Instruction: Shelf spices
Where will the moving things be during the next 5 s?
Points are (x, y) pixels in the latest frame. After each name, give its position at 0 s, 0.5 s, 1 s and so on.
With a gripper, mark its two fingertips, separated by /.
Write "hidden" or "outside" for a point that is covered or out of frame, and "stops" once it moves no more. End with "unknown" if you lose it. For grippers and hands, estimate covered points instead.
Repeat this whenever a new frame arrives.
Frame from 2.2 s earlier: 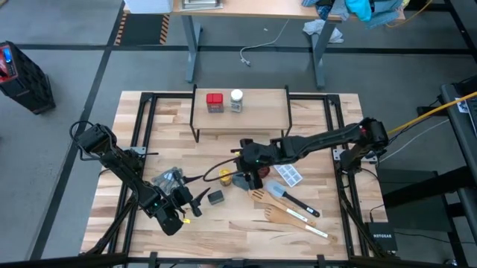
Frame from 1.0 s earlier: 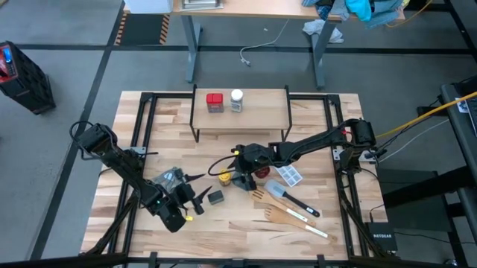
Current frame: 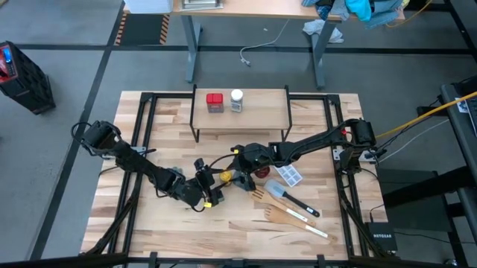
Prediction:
dark rectangular spice tin: (215, 197) (215, 197) (215, 197) (215, 197) (215, 197) (216, 194) (213, 190) (209, 186) (207, 178) (211, 158) (215, 137)
robot's left gripper: (223, 170)/(228, 182) (222, 164)/(228, 176) (207, 184)/(211, 198) (197, 197)/(201, 209) (204, 194)/(209, 205) (213, 189)/(218, 199) (216, 189)/(218, 193) (214, 190)/(215, 194) (206, 170)/(208, 174) (203, 143)/(205, 147) (215, 125)/(216, 129)
robot's right gripper: (229, 181)/(227, 170) (229, 182)/(227, 171) (230, 183)/(228, 172) (232, 183)/(230, 172) (232, 183)/(230, 172) (232, 183)/(230, 172) (232, 183)/(230, 172) (232, 183)/(231, 173) (235, 191)/(233, 180) (235, 199)/(232, 188) (239, 209)/(234, 198)

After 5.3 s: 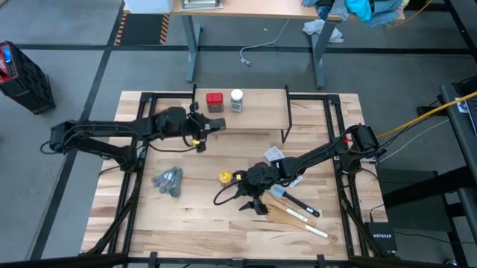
robot's left gripper: (217, 122)/(218, 127) (218, 118)/(218, 123) (221, 116)/(222, 120) (220, 113)/(221, 122) (223, 107)/(224, 116) (224, 99)/(227, 109) (215, 94)/(217, 105) (191, 133)/(191, 141) (198, 171)/(199, 173) (209, 175)/(209, 175) (216, 173)/(216, 173)
robot's right gripper: (239, 210)/(234, 199) (239, 210)/(234, 199) (238, 209)/(234, 198) (238, 209)/(234, 198) (238, 209)/(234, 198) (236, 204)/(233, 193) (235, 201)/(234, 189) (237, 202)/(237, 190) (239, 195)/(242, 183) (234, 191)/(239, 181) (229, 191)/(234, 180)

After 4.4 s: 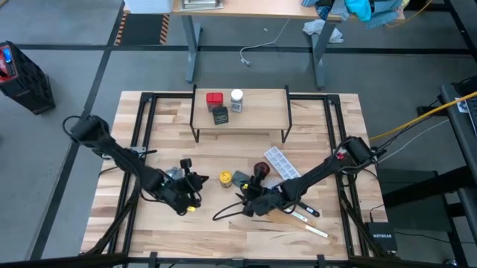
yellow-lidded spice jar: (226, 179) (226, 179) (225, 181) (225, 182) (224, 188) (224, 191) (223, 193) (222, 194) (224, 194) stops
robot's left gripper: (209, 176)/(209, 176) (214, 174)/(214, 174) (222, 174)/(222, 174) (222, 176)/(222, 176) (220, 186)/(220, 186) (219, 188)/(219, 188) (214, 190)/(214, 190) (214, 191)/(214, 191) (218, 194)/(218, 194) (221, 198)/(221, 198) (221, 198)/(221, 198)
robot's right gripper: (236, 193)/(240, 182) (229, 191)/(235, 181) (226, 185)/(231, 175) (224, 187)/(229, 177) (224, 193)/(229, 182) (223, 197)/(227, 187) (224, 200)/(227, 190) (229, 203)/(232, 192) (230, 201)/(235, 190) (229, 204)/(234, 194) (229, 205)/(234, 195)

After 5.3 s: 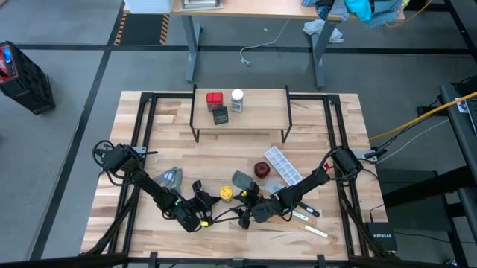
dark red apple: (262, 170) (262, 170) (261, 170) (260, 164) (257, 154) (260, 159) (262, 165) stops
robot's right gripper: (229, 208)/(233, 198) (229, 204)/(234, 194) (230, 198)/(235, 188) (233, 187)/(240, 178) (232, 194)/(238, 184) (231, 195)/(237, 185) (232, 187)/(238, 177) (234, 192)/(241, 182) (233, 190)/(239, 180) (231, 193)/(236, 184) (229, 200)/(235, 191)

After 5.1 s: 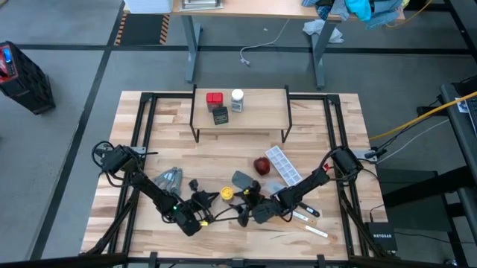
robot's left gripper: (220, 194)/(220, 194) (218, 195)/(218, 195) (216, 202)/(216, 202) (222, 203)/(222, 203) (223, 199)/(223, 199) (221, 193)/(221, 193) (219, 190)/(219, 190) (217, 199)/(217, 200) (220, 203)/(220, 203) (223, 198)/(223, 198) (221, 193)/(221, 194)
robot's right gripper: (229, 203)/(234, 193) (229, 202)/(234, 192) (235, 201)/(240, 190) (235, 190)/(241, 180) (231, 193)/(237, 183) (230, 196)/(236, 186) (229, 198)/(235, 188) (231, 197)/(236, 187) (235, 190)/(241, 180) (234, 191)/(240, 181) (232, 195)/(237, 185)

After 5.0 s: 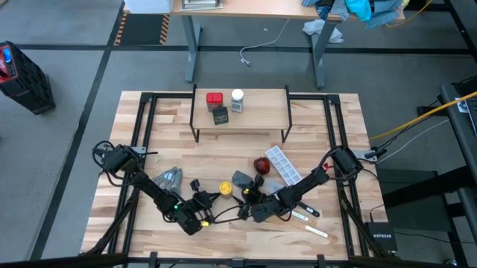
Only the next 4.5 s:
robot's left gripper: (221, 193)/(221, 194) (218, 195)/(218, 195) (196, 170)/(196, 170) (176, 148)/(176, 148) (177, 155)/(177, 155) (188, 172)/(188, 172) (209, 170)/(209, 170) (212, 153)/(212, 153) (195, 158)/(195, 158) (184, 164)/(184, 164)
robot's right gripper: (232, 195)/(237, 185) (232, 194)/(238, 184) (232, 194)/(238, 184) (232, 194)/(238, 184) (232, 195)/(237, 184) (232, 195)/(237, 184) (232, 195)/(237, 184) (232, 203)/(235, 192) (230, 208)/(233, 197) (225, 210)/(228, 199)

